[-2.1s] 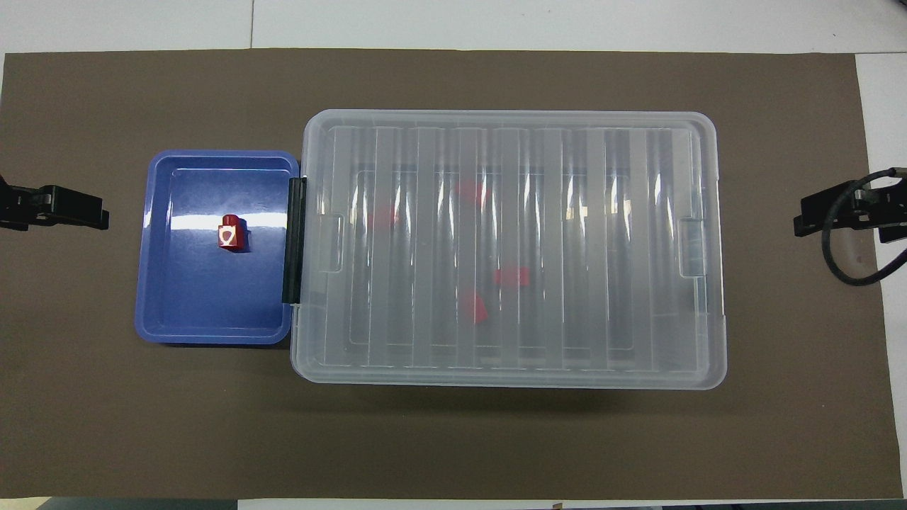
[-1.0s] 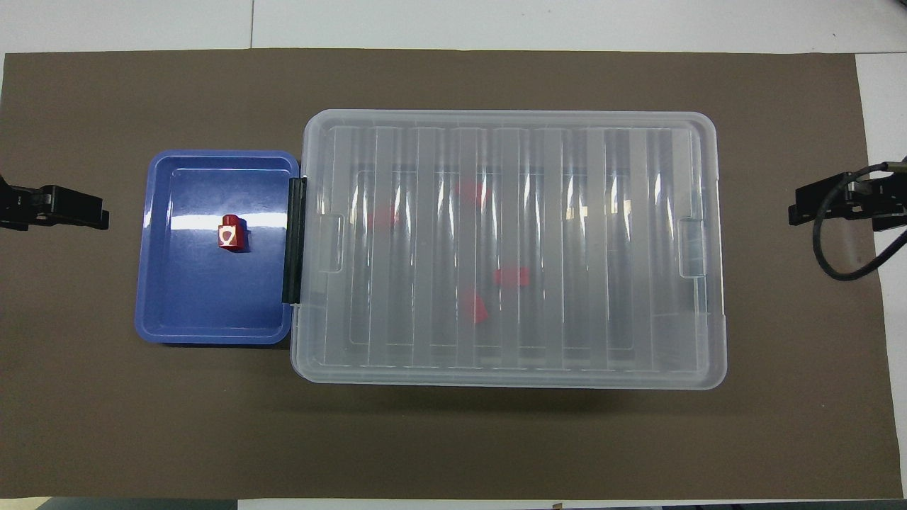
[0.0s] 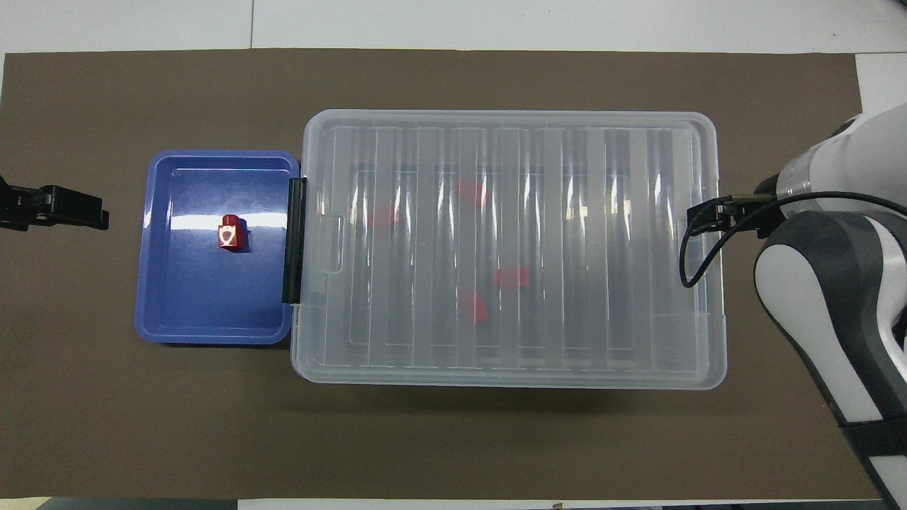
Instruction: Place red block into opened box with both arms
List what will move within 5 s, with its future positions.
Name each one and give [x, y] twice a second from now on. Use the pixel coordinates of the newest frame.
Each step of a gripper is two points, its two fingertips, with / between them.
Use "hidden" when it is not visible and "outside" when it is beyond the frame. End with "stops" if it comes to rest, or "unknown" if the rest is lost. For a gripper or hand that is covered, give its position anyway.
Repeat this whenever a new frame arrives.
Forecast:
clear ribbed plastic lid: [510, 249] [519, 249] [534, 248] [578, 249] [615, 251] [640, 253] [652, 254] stops
red block: [231, 232] [231, 232] [231, 232] [231, 232] [231, 232] [231, 232] [231, 232] [228, 232] [226, 233] [253, 245] [343, 264]
robot's left gripper: [94, 216]/[17, 219] [94, 216]/[17, 219] [94, 216]/[17, 219] [95, 217]/[18, 219] [159, 229]/[90, 228] [229, 240]/[174, 241] [255, 235]/[206, 236] [240, 234]/[213, 236] [214, 233]/[195, 234] [226, 247]/[203, 247] [347, 263]/[326, 264]
robot's right gripper: [759, 230]/[697, 228] [759, 247]/[699, 244] [785, 246]/[725, 244] [832, 241]/[770, 243] [870, 239]/[808, 247] [899, 241]/[837, 252] [906, 242]/[844, 254] outside/[848, 255] outside/[855, 242] outside/[865, 234] outside/[848, 247]

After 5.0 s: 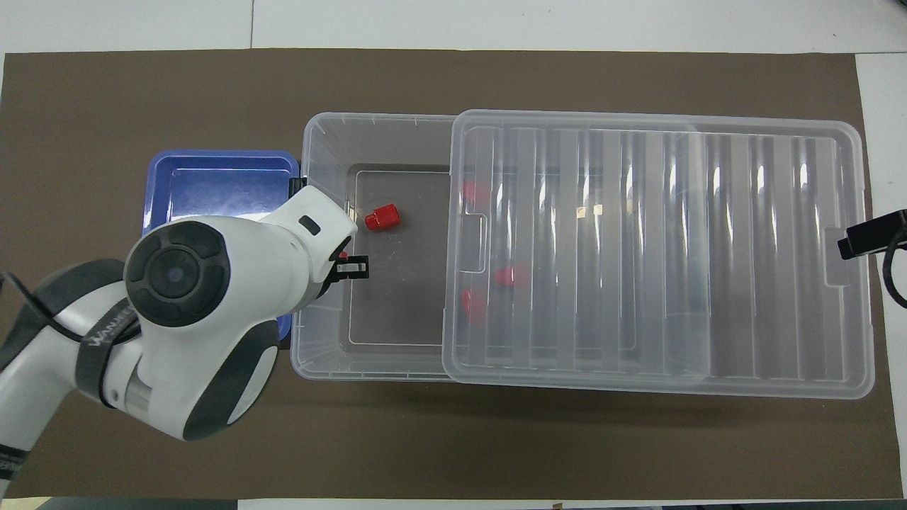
clear ribbed plastic lid: [658, 254] [658, 254] [658, 254] [658, 254] [658, 254] [658, 254] [658, 254] [652, 252] [615, 251] [561, 250] [531, 249]
red block: [342, 264] [388, 265] [391, 272] [390, 280] stops
robot's left gripper: [344, 263]/[322, 264] [389, 262]/[369, 263] [392, 268]/[373, 269] [407, 275]/[371, 278] [408, 267]/[353, 271] [336, 271]/[272, 281] [237, 229]/[168, 233] [116, 209]/[39, 210] [74, 216]/outside [64, 224]/outside [72, 227]/outside
robot's right gripper: outside/[849, 248] [897, 235]/[817, 243] [902, 220]/[822, 227] [900, 221]/[821, 228] outside/[832, 230] outside outside [870, 236]/[870, 236] [827, 231]/[826, 231] [773, 231]/[773, 231] [743, 231]/[743, 231]

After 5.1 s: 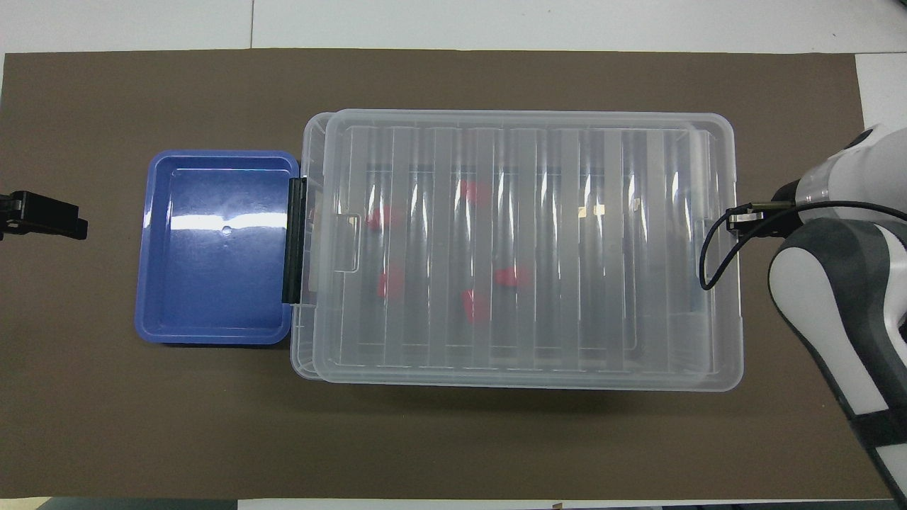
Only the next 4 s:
clear ribbed plastic lid: [529, 249] [509, 249] [505, 249] stops
robot's right gripper: [740, 231]/[739, 231] [723, 233]/[722, 233] [762, 225]/[732, 224] [892, 238]/[809, 234] [902, 241]/[819, 237] [884, 238]/[804, 235] stops

